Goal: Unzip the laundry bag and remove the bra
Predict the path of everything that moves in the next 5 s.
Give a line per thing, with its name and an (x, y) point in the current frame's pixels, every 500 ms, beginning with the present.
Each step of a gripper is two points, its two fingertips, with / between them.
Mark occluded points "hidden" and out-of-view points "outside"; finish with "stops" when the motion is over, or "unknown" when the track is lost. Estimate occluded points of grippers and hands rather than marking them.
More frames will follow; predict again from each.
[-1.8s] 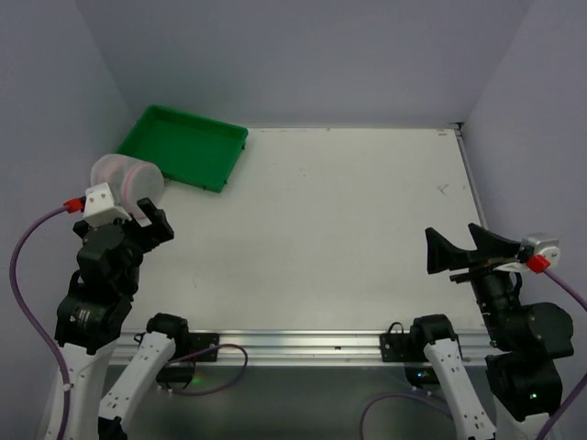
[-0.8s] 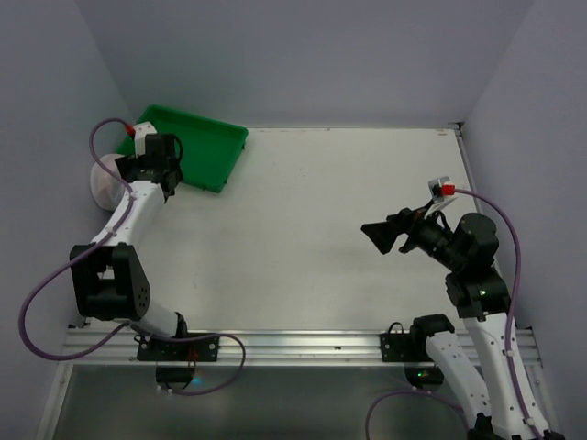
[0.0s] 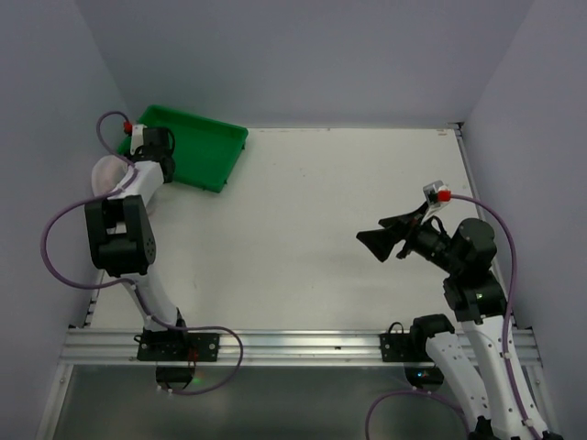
white mesh laundry bag with pink trim: (127, 185) (228, 195) (299, 221) (323, 235) (316, 233) (320, 206) (321, 204) (321, 205) (322, 204) (313, 205) (307, 211)
robot's left gripper: (130, 183)/(131, 183) (213, 182)/(213, 182) (325, 211)/(325, 211) (304, 231)/(305, 231) (293, 227)/(295, 228) (295, 176)/(309, 186) (277, 209)/(306, 206) (305, 235)/(328, 221) (306, 227)/(323, 214) (291, 217)/(292, 217) (288, 219)/(289, 219)
robot's right gripper: (359, 234)/(379, 222) (360, 235)/(380, 223) (364, 228)/(386, 220) (359, 223)/(378, 224) (354, 227)/(362, 228) (349, 218)/(358, 220) (354, 214)/(363, 216) (355, 212)/(364, 214) (354, 212)/(362, 214) (342, 218)/(351, 219) (322, 230)/(329, 229)

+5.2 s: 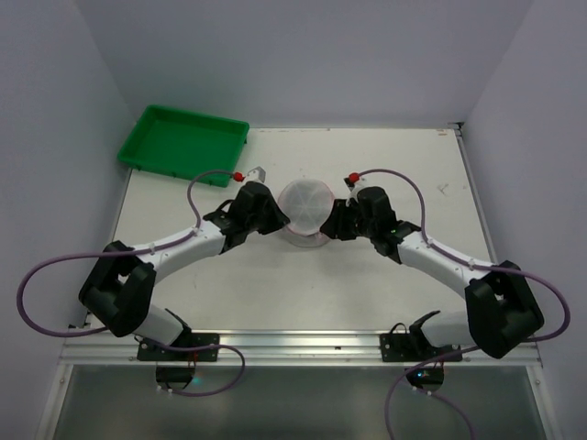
white mesh laundry bag with pink trim: (306, 213) (302, 213) (298, 213) (298, 213) (294, 214) (285, 220) (288, 216) stops
robot's right gripper: (321, 228)/(327, 228) (319, 233)/(325, 233) (319, 234)/(325, 234) (312, 234)/(318, 233) (313, 231)/(315, 230) (313, 227)/(314, 227) (319, 223)/(322, 222) (316, 227)/(317, 227) (311, 228)/(312, 227) (308, 230)/(310, 229) (304, 231)/(307, 229)

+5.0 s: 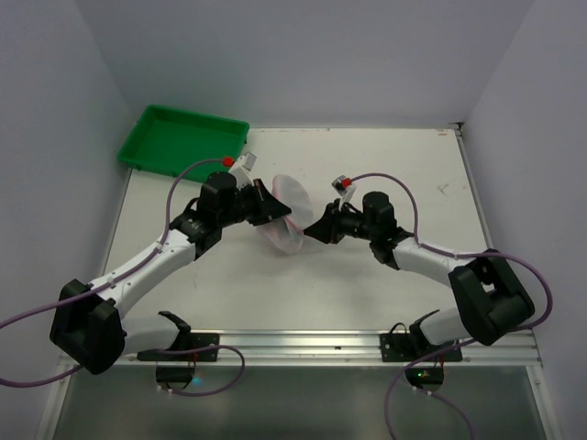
white mesh laundry bag with pink trim: (284, 214) (283, 213) (283, 215) (283, 216) (279, 220) (284, 218) (288, 217) (286, 217) (293, 227) (294, 221) (292, 207)
robot's left gripper: (289, 210)/(290, 210) (290, 211)/(290, 211) (287, 215)/(288, 215) (287, 217)/(287, 217) (277, 220)/(277, 220) (277, 219)/(278, 219) (282, 217)/(282, 217) (284, 215)/(285, 215) (284, 231)/(285, 231) (281, 211)/(286, 211) (262, 222)/(285, 214)
robot's right gripper: (304, 231)/(306, 229) (304, 229)/(306, 227) (305, 228)/(307, 227) (306, 227)/(306, 227) (319, 214)/(319, 214) (317, 227)/(322, 225) (304, 243)/(310, 242) (306, 235)/(307, 235) (310, 215)/(312, 215) (315, 229)/(320, 228) (324, 227)/(337, 225)

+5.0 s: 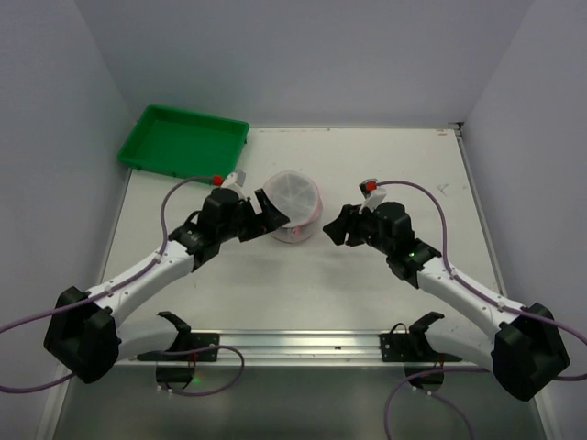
white mesh laundry bag with pink trim: (292, 206) (292, 206) (292, 207) (293, 206) (286, 193) (282, 204) (282, 208) (285, 211) (286, 212) (289, 213) (292, 211)
robot's left gripper: (265, 227)/(287, 218) (279, 225)/(293, 216) (278, 227)/(290, 218) (282, 221)/(282, 221) (279, 200)/(279, 200) (276, 212)/(276, 212) (278, 213)/(278, 213) (280, 216)/(280, 216) stops
robot's right gripper: (324, 227)/(337, 225) (324, 227)/(337, 223) (324, 229)/(337, 225) (323, 234)/(335, 228) (299, 227)/(311, 218) (290, 221)/(302, 212) (282, 230)/(293, 221) (279, 235)/(291, 225) (288, 230)/(299, 222) (296, 230)/(310, 224) (297, 238)/(303, 236)

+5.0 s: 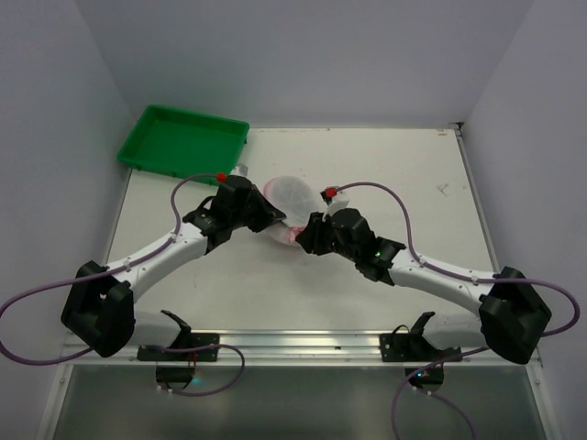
white mesh laundry bag with pink trim: (292, 211) (292, 211) (292, 211) (292, 211) (293, 212) (305, 213) (318, 212) (317, 213) (312, 209) (314, 203) (311, 209)
robot's left gripper: (284, 215)/(284, 215) (284, 216)/(284, 216) (285, 215)/(285, 215) (285, 215)/(285, 215) (282, 217)/(282, 217) (285, 213)/(286, 213) (263, 199)/(287, 187) (291, 224)/(302, 219) (286, 212)/(286, 212) (283, 176)/(305, 171) (270, 206)/(291, 199)
robot's right gripper: (297, 237)/(304, 236) (298, 235)/(304, 234) (289, 234)/(297, 232) (294, 232)/(295, 231) (307, 229)/(307, 229) (333, 227)/(333, 227) (302, 236)/(302, 236) (299, 233)/(299, 233) (343, 223)/(343, 223) (321, 227)/(321, 227) (293, 222)/(293, 222)

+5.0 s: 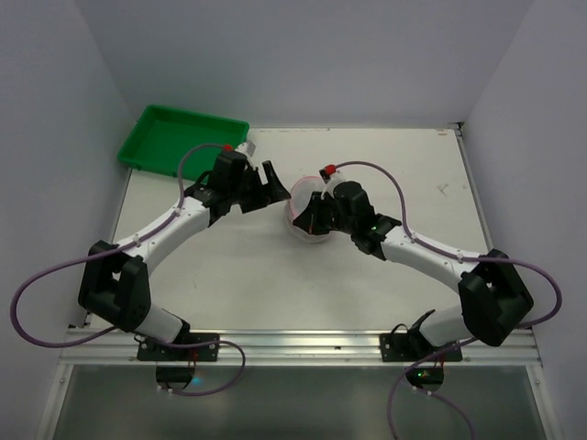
white mesh laundry bag with pink trim: (311, 209) (308, 212) (305, 210) (300, 207) stops
robot's left gripper: (268, 204)/(290, 196) (292, 212)/(292, 212) (289, 198)/(289, 198) (271, 197)/(296, 190) (267, 216)/(273, 214) (270, 219)/(270, 219) (270, 225)/(271, 224) (241, 216)/(269, 211) (194, 225)/(222, 213) (188, 232)/(217, 221) (188, 231)/(217, 221)
robot's right gripper: (294, 222)/(294, 222) (292, 226)/(292, 226) (333, 228)/(333, 228) (295, 225)/(295, 225) (289, 229)/(289, 229) (329, 211)/(329, 211) (328, 212)/(329, 212) (296, 206)/(319, 196) (251, 211)/(274, 200) (261, 211)/(273, 205) (267, 207)/(267, 207)

